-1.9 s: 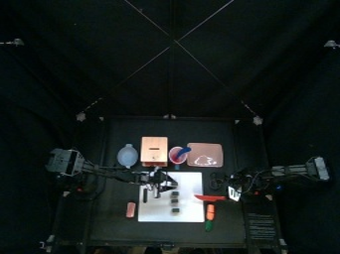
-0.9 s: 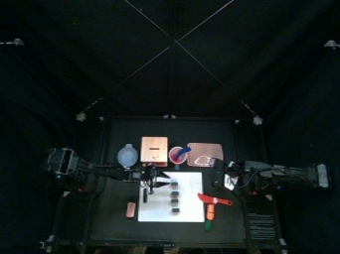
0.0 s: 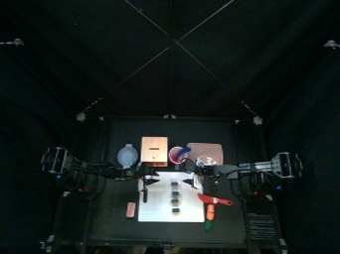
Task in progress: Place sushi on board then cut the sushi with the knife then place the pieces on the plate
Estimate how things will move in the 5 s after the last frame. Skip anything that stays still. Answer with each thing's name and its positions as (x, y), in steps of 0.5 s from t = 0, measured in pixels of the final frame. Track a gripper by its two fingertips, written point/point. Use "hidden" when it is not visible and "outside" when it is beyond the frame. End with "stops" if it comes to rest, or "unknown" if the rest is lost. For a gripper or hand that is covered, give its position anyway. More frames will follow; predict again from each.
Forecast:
sushi roll piece: (174, 185) (174, 185) (175, 185) (178, 185) hidden (194, 156) hidden hidden (194, 157) stops
sushi roll piece: (175, 194) (175, 194) (175, 194) (175, 194) (175, 194) (175, 194) (175, 194) (175, 194) (175, 194) (175, 194) (182, 183)
right gripper: (183, 175)/(182, 181) (174, 181)/(174, 187) (173, 183)/(173, 187) (179, 180)/(179, 184) (192, 164)/(191, 168) (193, 155)/(191, 159) (190, 161)/(189, 166) (188, 168)/(186, 173) (180, 185)/(180, 190) (174, 191)/(175, 196) (181, 181)/(181, 185)

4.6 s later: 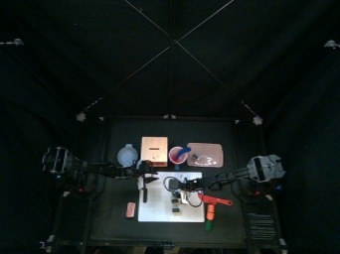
sushi roll piece: (175, 194) (184, 180) (193, 166) (198, 159) (201, 155) (201, 155) (201, 155) (201, 155) (201, 155) (201, 155) hidden
sushi roll piece: (175, 202) (175, 202) (175, 202) (175, 202) (175, 202) (175, 202) (175, 202) (175, 202) (175, 202) (176, 202) (194, 176)
right gripper: (173, 192)/(174, 196) (183, 178)/(183, 182) (193, 164)/(191, 168) (198, 157)/(196, 160) (201, 153)/(199, 156) (200, 156)/(197, 161) (190, 175)/(189, 181) (180, 192)/(180, 198) (174, 198)/(175, 203) (174, 200)/(175, 204) (192, 174)/(191, 178)

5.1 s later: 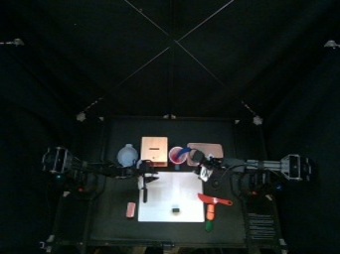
sushi roll piece: (197, 171) (202, 164) (207, 156) hidden hidden (209, 153) stops
sushi roll piece: (176, 211) (176, 211) (176, 211) (176, 211) (176, 211) (176, 211) (176, 211) (183, 202) (201, 178) (209, 162) (208, 160)
right gripper: (196, 169)/(194, 173) (201, 162)/(199, 166) (207, 154)/(204, 158) (205, 154)/(203, 159) (194, 172)/(193, 177) (179, 200)/(180, 205) (175, 208)/(176, 213) (181, 200)/(182, 204) (201, 176)/(199, 180) (208, 159)/(207, 163) (208, 158)/(206, 161)

